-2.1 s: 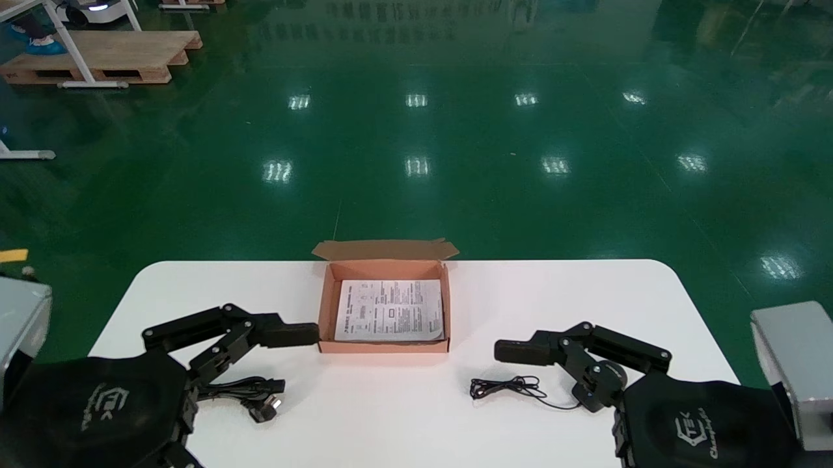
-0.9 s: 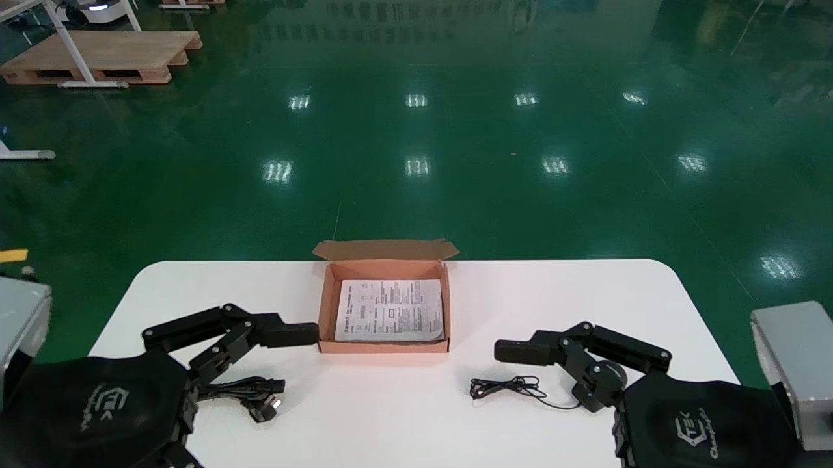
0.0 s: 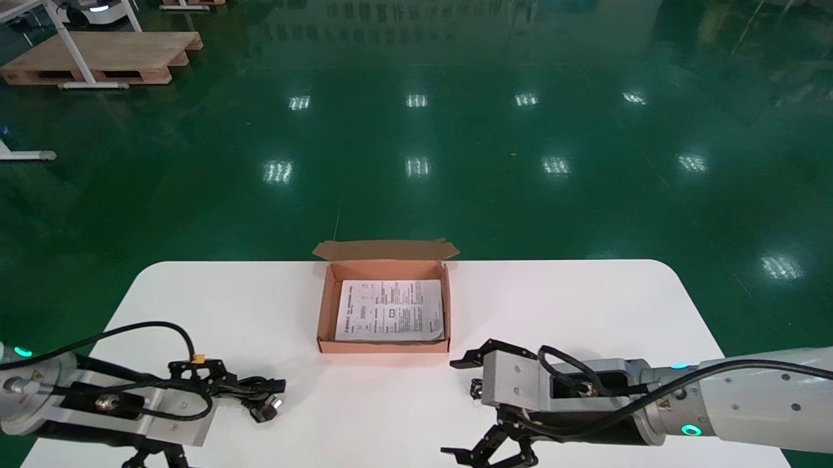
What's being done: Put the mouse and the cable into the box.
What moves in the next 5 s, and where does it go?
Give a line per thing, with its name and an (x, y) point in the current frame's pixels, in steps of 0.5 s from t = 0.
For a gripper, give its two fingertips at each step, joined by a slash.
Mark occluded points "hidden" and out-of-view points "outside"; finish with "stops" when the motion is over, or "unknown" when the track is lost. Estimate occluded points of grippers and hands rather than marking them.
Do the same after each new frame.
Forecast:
black bundled power cable: (228, 394) (228, 394) (228, 394) (228, 394) (228, 394) (228, 394) (228, 394) (229, 390) (231, 386) (268, 333) (342, 262)
black wired mouse: hidden (600, 385) (600, 385) (600, 385) hidden (600, 385) (600, 385) (600, 385) (600, 385) (589, 313) (589, 210)
robot's left gripper: outside/(236, 410) (210, 437)/(225, 381) (227, 405)/(234, 355) (219, 411)/(228, 362) (218, 411)/(228, 361) (218, 410)/(228, 361) (220, 408)/(228, 363) (224, 401)/(229, 371) (227, 391)/(229, 379) (245, 319)/(246, 312) (357, 273)/(357, 266)
robot's right gripper: (452, 448)/(458, 380) (448, 456)/(455, 389) (447, 465)/(454, 397) (465, 449)/(473, 390) (496, 411)/(504, 363) (504, 406)/(511, 359) (502, 404)/(509, 360) (501, 396)/(505, 367) (501, 386)/(502, 376) (542, 282)/(544, 278) (610, 116)/(613, 112)

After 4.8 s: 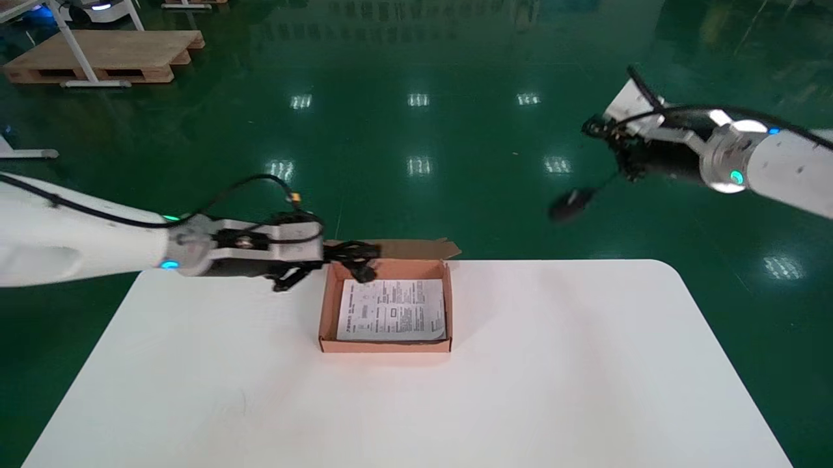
black bundled power cable: (323, 256) (371, 272) (391, 303) (386, 306) stops
black wired mouse: (571, 204) (614, 220) (612, 159) (598, 177) (575, 205) (519, 222) (373, 278) (357, 315) (367, 321) stops
robot's left gripper: (317, 272)/(318, 265) (368, 279)/(368, 272) (379, 292)/(380, 286) (377, 299)/(378, 292) (357, 286)/(358, 270) (234, 234)/(218, 203) (219, 235)/(197, 197) stops
robot's right gripper: (594, 162)/(597, 158) (613, 102)/(616, 98) (612, 105)/(615, 101) (612, 105)/(615, 101) (601, 110)/(604, 106) (502, 147)/(504, 143) (371, 200)/(372, 196) (339, 267)/(339, 263) (372, 272)/(372, 268) (383, 291)/(384, 279) (404, 355)/(414, 325)

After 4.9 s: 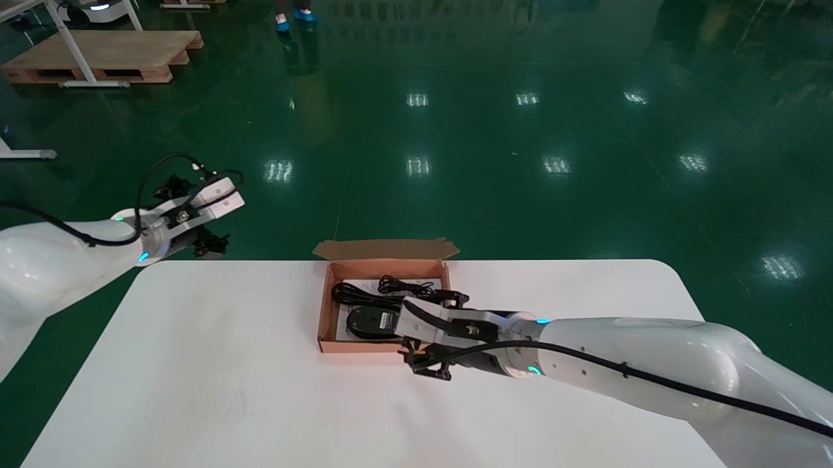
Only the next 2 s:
robot's left gripper: (219, 236)/(196, 196) (241, 250)/(215, 213) (291, 269)/(261, 236) (321, 275)/(291, 240) (328, 326)/(307, 265)
robot's right gripper: (402, 343)/(409, 317) (410, 392)/(429, 346) (429, 418)/(451, 353) outside/(496, 363) outside/(509, 369)

